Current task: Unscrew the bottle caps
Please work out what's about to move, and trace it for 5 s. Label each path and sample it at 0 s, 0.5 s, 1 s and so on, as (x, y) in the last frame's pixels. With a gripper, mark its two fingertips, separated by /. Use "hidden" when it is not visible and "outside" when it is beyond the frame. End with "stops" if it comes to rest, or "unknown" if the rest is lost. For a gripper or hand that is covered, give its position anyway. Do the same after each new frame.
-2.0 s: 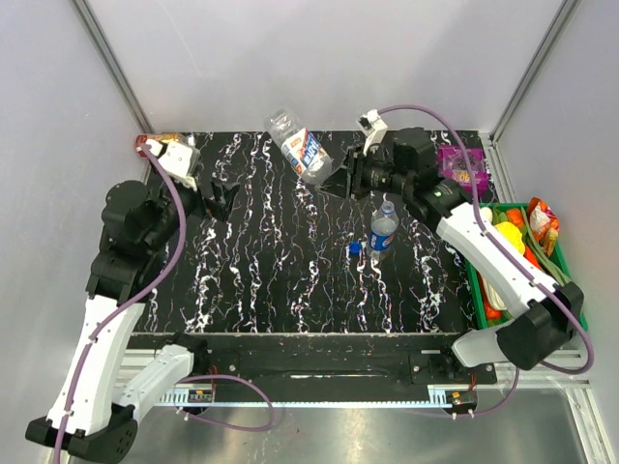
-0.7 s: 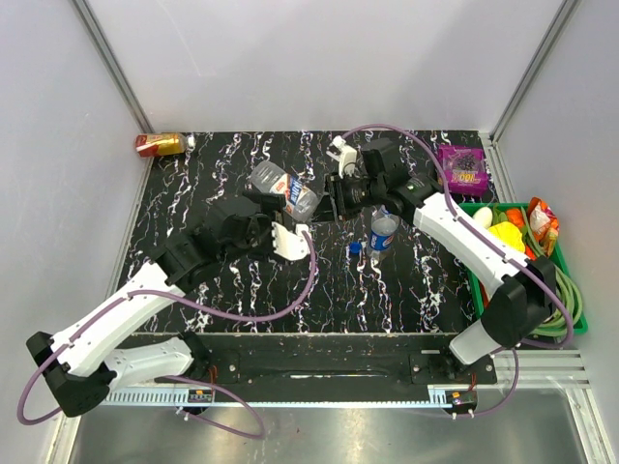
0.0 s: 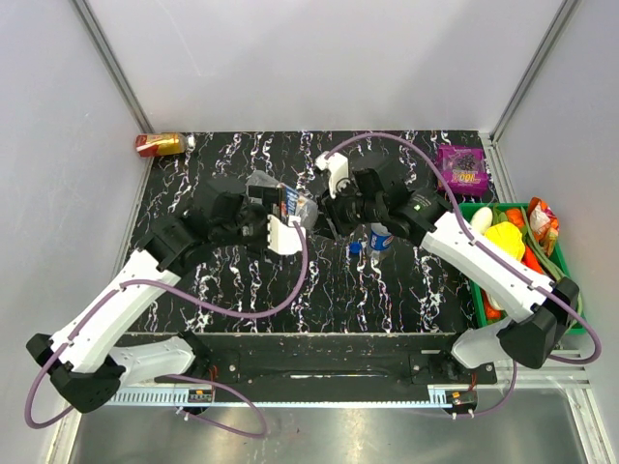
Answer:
clear water bottle with white, blue and orange label: (284, 201) (280, 213) (283, 218) (279, 220) (270, 209) (267, 202) (273, 205) (280, 212) (288, 219) (303, 227) (302, 221)
white and blue bottle cap: hidden hidden hidden hidden (300, 191) (283, 175) (284, 172) (289, 175) (299, 178) (310, 188) (315, 182)
robot's left gripper: (282, 198)/(282, 239) (286, 202)/(283, 243) (286, 209)/(283, 247) (282, 214)/(281, 240) (269, 208)/(276, 232) (277, 193)/(289, 216) (289, 201)/(296, 222) (299, 215)/(304, 237) (281, 196)/(296, 233) (276, 189)/(294, 222) (297, 211)/(304, 240)
robot's right gripper: (313, 230)/(320, 223) (314, 240)/(319, 232) (314, 242)/(320, 233) (313, 242)/(318, 233) (310, 226)/(334, 201) (306, 201)/(331, 175) (279, 196)/(297, 171) (276, 181)/(280, 174) (284, 181)/(290, 174) (295, 192)/(302, 186) (296, 191)/(304, 184)

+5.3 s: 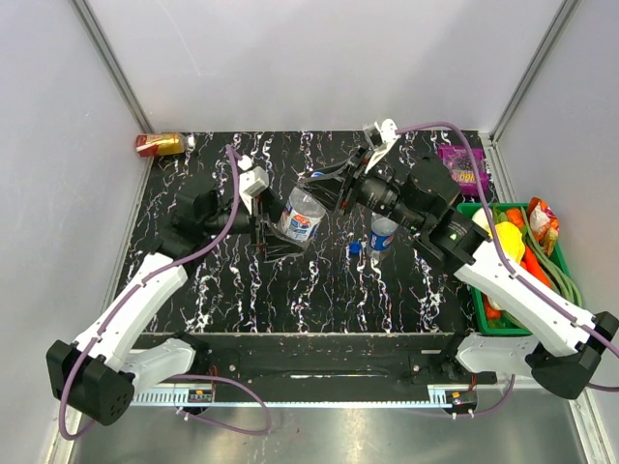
clear water bottle with white, blue and orange label: (301, 218) (301, 217) (296, 219) (283, 220) (258, 214) (248, 208) (252, 209) (254, 208) (256, 209) (258, 210) (264, 214)
white and blue bottle cap: (317, 179) (317, 177) (312, 181) (300, 186) (274, 180) (261, 178) (263, 179) (266, 180) (267, 181) (269, 182) (277, 182)
robot's left gripper: (301, 219)/(306, 247) (308, 228)/(308, 247) (303, 229)/(306, 248) (278, 235)/(289, 252) (244, 229)/(262, 243) (228, 229)/(249, 240) (229, 230)/(250, 240) (230, 230)/(251, 241) (232, 231)/(253, 241) (234, 232)/(254, 242) (245, 233)/(264, 245)
robot's right gripper: (300, 180)/(308, 173) (300, 178)/(307, 172) (298, 180)/(309, 171) (289, 183)/(314, 168) (278, 178)/(305, 174) (270, 176)/(291, 179) (261, 173)/(272, 176) (260, 176)/(271, 179) (266, 178)/(267, 178) (266, 179)/(270, 179) (274, 179)/(278, 179)

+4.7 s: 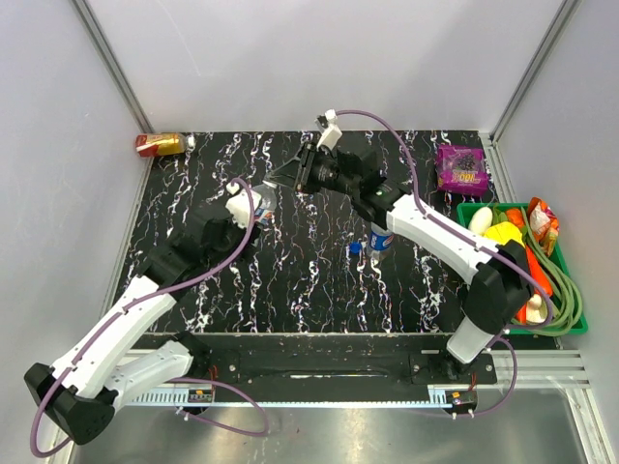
clear water bottle with white, blue and orange label: (258, 210) (267, 216) (277, 223) (288, 234) (295, 249) (298, 250) (295, 239) (285, 225) (267, 211) stops
white and blue bottle cap: (271, 182) (281, 183) (292, 184) (304, 191) (315, 205) (320, 206) (316, 200) (305, 191) (281, 180) stops
robot's left gripper: (237, 232)/(257, 243) (253, 233)/(271, 246) (269, 238)/(284, 253) (292, 250)/(298, 268) (305, 266)/(300, 286) (305, 270)/(299, 289) (297, 256)/(301, 275) (273, 241)/(286, 257) (244, 231)/(263, 244) stops
robot's right gripper: (269, 179)/(272, 179) (279, 180)/(283, 179) (289, 182)/(292, 180) (301, 189)/(303, 185) (315, 206)/(315, 199) (317, 208)/(316, 201) (315, 201)/(322, 174) (302, 175)/(321, 165) (283, 166)/(303, 168) (273, 173)/(290, 179) (276, 178)/(282, 180)

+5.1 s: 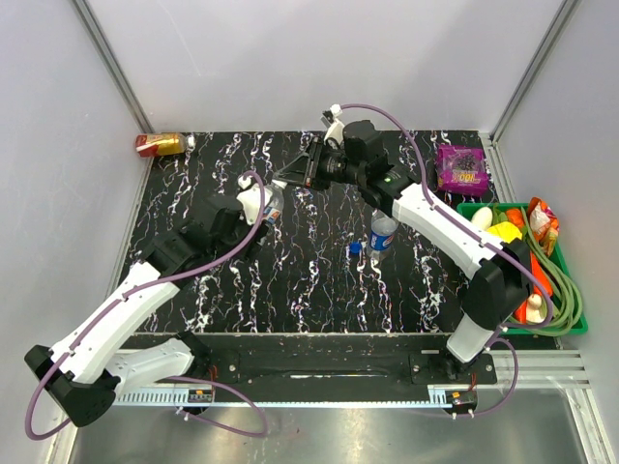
clear water bottle with white, blue and orange label: (268, 210) (271, 210) (278, 215) (282, 223) (291, 238) (295, 249) (294, 247) (290, 239) (285, 230) (278, 219) (272, 210)
white and blue bottle cap: (280, 182) (282, 183) (291, 183) (298, 185) (307, 194) (315, 203) (314, 203) (309, 200) (304, 195) (291, 188) (280, 183)
robot's left gripper: (241, 233)/(260, 245) (243, 233)/(262, 246) (257, 235)/(275, 248) (276, 238)/(291, 253) (295, 252)/(301, 269) (306, 267)/(300, 286) (305, 266)/(299, 285) (293, 251)/(299, 268) (272, 246)/(284, 261) (253, 241)/(271, 254) (245, 235)/(265, 247)
robot's right gripper: (279, 178)/(281, 179) (281, 179)/(284, 180) (288, 179)/(292, 179) (294, 179)/(297, 177) (302, 191)/(302, 186) (312, 204)/(311, 196) (312, 204)/(311, 195) (306, 206)/(308, 175) (293, 179)/(311, 166) (289, 174)/(309, 175) (281, 178)/(297, 183)

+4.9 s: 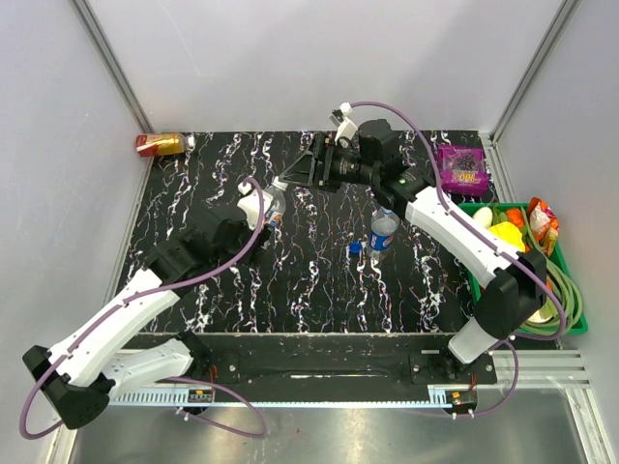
clear water bottle with white, blue and orange label: (271, 210) (276, 211) (279, 211) (282, 216) (290, 229) (296, 243) (297, 250) (291, 240) (280, 224) (272, 217) (273, 214)
white and blue bottle cap: (280, 183) (285, 183) (288, 184) (295, 183) (303, 187) (311, 196) (315, 202) (307, 197) (294, 187) (283, 189) (281, 190)
robot's left gripper: (245, 236)/(264, 247) (248, 235)/(267, 247) (249, 236)/(268, 248) (265, 239)/(282, 253) (287, 245)/(300, 263) (306, 262)/(305, 280) (308, 273)/(299, 291) (297, 254)/(300, 273) (274, 242)/(287, 258) (250, 243)/(268, 255) (242, 241)/(262, 253)
robot's right gripper: (281, 178)/(298, 182) (283, 183)/(290, 185) (285, 184)/(290, 186) (292, 184)/(296, 183) (303, 190)/(304, 184) (310, 202)/(308, 193) (315, 209)/(311, 199) (315, 218)/(307, 186) (303, 189)/(313, 171) (290, 180)/(308, 179) (280, 178)/(295, 184)

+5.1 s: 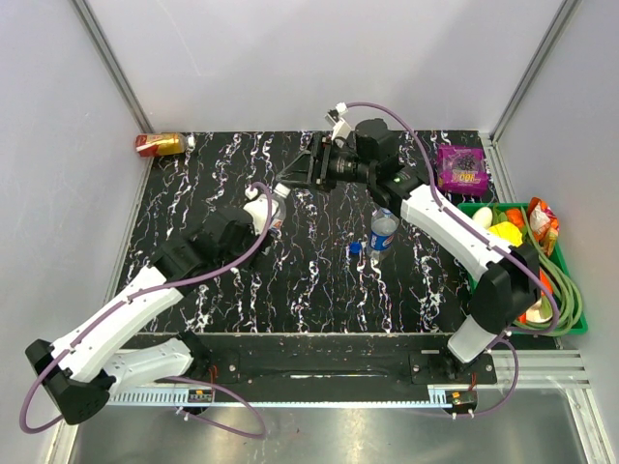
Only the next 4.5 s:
clear water bottle with white, blue and orange label: (274, 214) (273, 214) (273, 214) (275, 222) (279, 233) (283, 245) (284, 251) (284, 254) (281, 239) (250, 214)
white and blue bottle cap: (281, 190) (281, 191) (280, 191) (283, 193) (290, 195) (297, 198) (300, 200) (315, 183) (320, 172) hidden
robot's left gripper: (244, 241)/(263, 254) (243, 241)/(262, 254) (243, 241)/(262, 254) (251, 242)/(270, 254) (270, 244)/(283, 259) (293, 260)/(294, 279) (297, 270)/(290, 290) (296, 271)/(290, 291) (291, 257)/(293, 277) (247, 229)/(265, 241)
robot's right gripper: (278, 178)/(291, 184) (275, 187)/(286, 191) (277, 191)/(282, 193) (278, 190)/(284, 190) (283, 189)/(286, 186) (294, 202)/(292, 194) (300, 207)/(296, 197) (310, 195)/(309, 186) (319, 175)/(321, 168) (303, 194)/(308, 192)

